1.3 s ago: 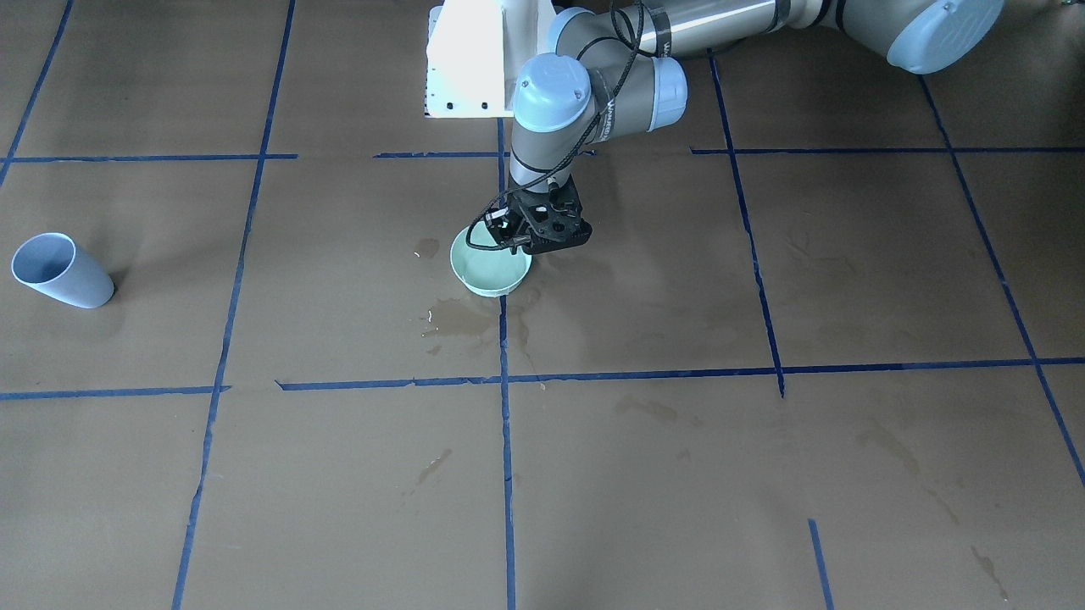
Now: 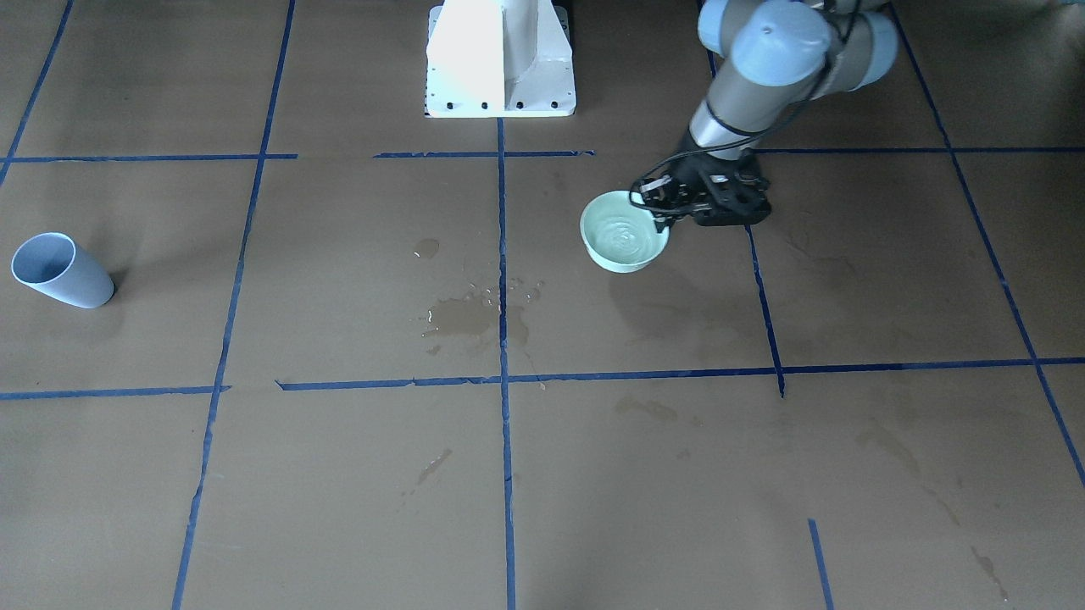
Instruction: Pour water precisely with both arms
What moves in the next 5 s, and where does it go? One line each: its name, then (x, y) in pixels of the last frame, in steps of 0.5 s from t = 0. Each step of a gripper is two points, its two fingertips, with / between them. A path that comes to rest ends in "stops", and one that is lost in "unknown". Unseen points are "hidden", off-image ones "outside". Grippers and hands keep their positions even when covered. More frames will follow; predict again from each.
pale green bowl: (624, 232) (707, 234) (790, 236) (874, 237) stops
robot's left gripper: (658, 227)/(656, 227) (780, 229)/(778, 229) (883, 231)/(882, 231) (908, 243)/(907, 242) (920, 246)/(904, 242) (991, 247)/(942, 237) (1076, 220)/(1018, 206) outside outside outside outside

